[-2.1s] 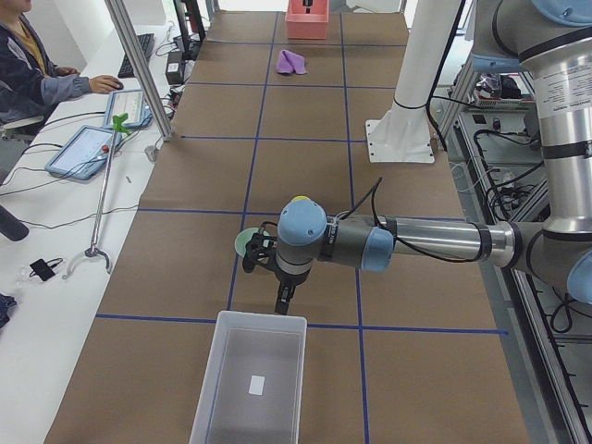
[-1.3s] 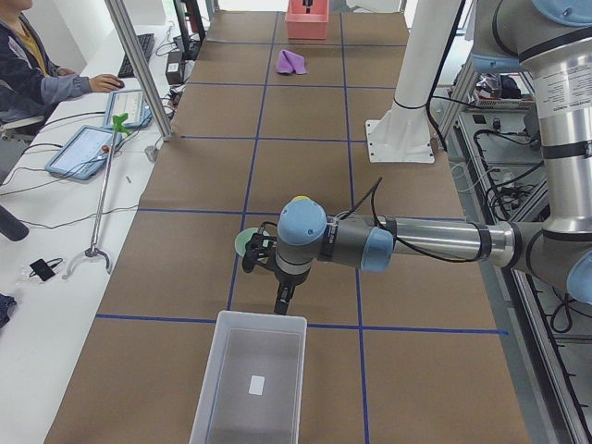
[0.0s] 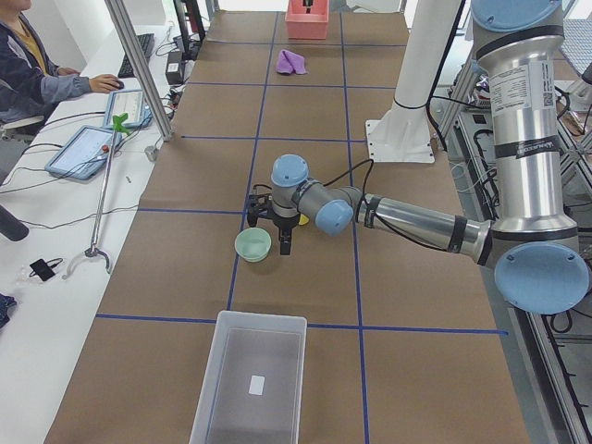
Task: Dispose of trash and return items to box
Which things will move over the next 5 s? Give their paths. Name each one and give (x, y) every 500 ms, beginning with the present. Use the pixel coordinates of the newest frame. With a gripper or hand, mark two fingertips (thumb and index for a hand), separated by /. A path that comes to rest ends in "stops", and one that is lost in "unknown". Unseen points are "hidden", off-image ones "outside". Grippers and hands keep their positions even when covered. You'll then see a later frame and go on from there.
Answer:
yellow cup: (302, 210) (302, 210) (302, 208) (302, 204) (302, 200) (286, 200) (274, 248) (266, 311) (260, 345) (262, 354) (264, 362)
hand on the right: (113, 80)/(123, 84) (129, 60)/(138, 62) (141, 46)/(148, 47) (142, 44)/(149, 45) (143, 42)/(151, 44) (119, 59)/(126, 56) (112, 71)/(120, 70) (113, 79)/(123, 83) (107, 75)/(113, 71) (109, 77)/(116, 75) (111, 79)/(119, 80)
robot's left gripper: (283, 254)/(284, 228) (292, 229)/(291, 207) (299, 225)/(298, 205) (301, 220)/(301, 215) (303, 205)/(303, 204) (284, 199)/(284, 199) (265, 262)/(265, 261) (260, 324)/(260, 324) (257, 361)/(258, 360) (260, 367)/(260, 366) (261, 366)/(261, 365)
robot's right gripper: (308, 17)/(305, 10) (309, 17)/(305, 10) (309, 17)/(305, 11) (309, 17)/(305, 11) (303, 19)/(299, 12) (292, 25)/(289, 19) (290, 35)/(287, 29) (290, 40)/(288, 34) (290, 46)/(288, 39) (290, 49)/(288, 42) (285, 55)/(284, 48)

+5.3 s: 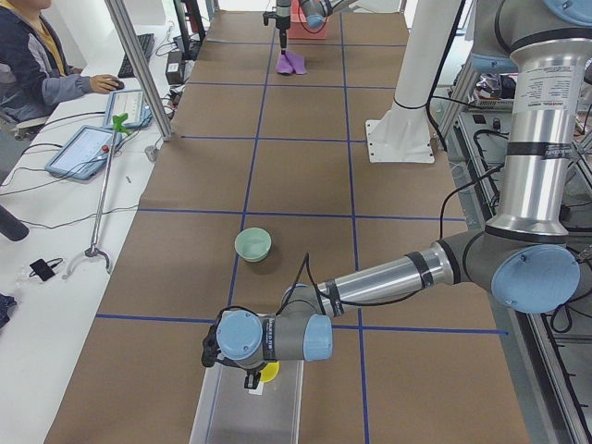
purple cloth: (291, 62) (292, 51) (292, 40) (292, 28) hidden hidden hidden (310, 16) stops
hand on the right: (113, 80)/(121, 82) (113, 80)/(122, 83) (113, 80)/(123, 83) (114, 80)/(124, 83) (114, 80)/(124, 83) (114, 80)/(123, 83) (113, 79)/(122, 83) (113, 79)/(122, 82) (102, 79)/(110, 80) (81, 79)/(89, 79) (72, 79)/(80, 77)
robot's left gripper: (260, 367)/(261, 362) (256, 377)/(262, 348) (246, 353)/(251, 318) (247, 281)/(247, 252) (254, 250)/(252, 226) (256, 246)/(253, 222) (253, 249)/(251, 226) (251, 263)/(249, 240) (252, 279)/(250, 256) (256, 272)/(254, 256) (256, 251)/(256, 250)
robot's right gripper: (284, 58)/(283, 50) (283, 60)/(283, 54) (283, 51)/(283, 51) (290, 23)/(290, 23) outside outside outside outside outside outside outside

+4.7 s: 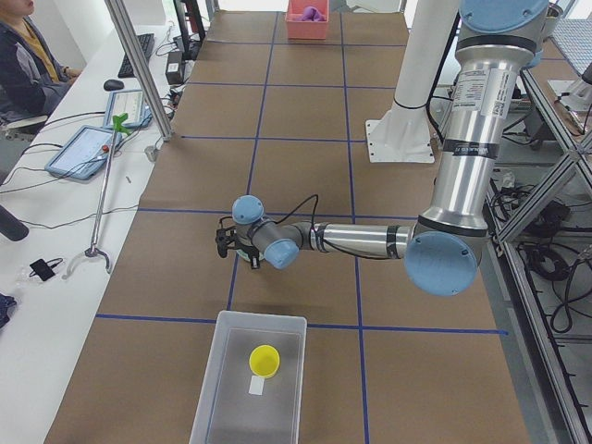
light green bowl: (253, 244) hidden hidden hidden hidden (241, 398) (246, 401) (250, 407) (253, 413) stops
robot's left gripper: (255, 262)/(254, 259) (249, 249)/(249, 248) (235, 289)/(235, 288) (242, 366)/(242, 365) (244, 418)/(244, 417) (246, 428)/(245, 427) (250, 437)/(249, 428) (242, 429)/(240, 411) (227, 342)/(228, 321) (247, 272)/(248, 250) (260, 276)/(262, 249)
robot's right gripper: outside outside outside (297, 0)/outside (298, 4)/outside (298, 4)/outside (298, 4)/outside (298, 4)/outside (301, 3)/outside (300, 10)/(298, 3) (297, 11)/(296, 5)

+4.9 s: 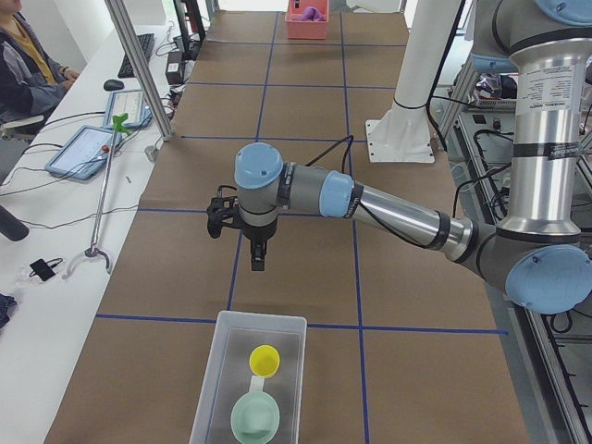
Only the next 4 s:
robot's left gripper: (257, 267)/(259, 242) (267, 300)/(271, 267) (267, 295)/(271, 263) (266, 290)/(271, 258) (267, 285)/(272, 254) (272, 283)/(277, 253) (275, 288)/(282, 259) (281, 294)/(288, 264) (280, 294)/(287, 264)

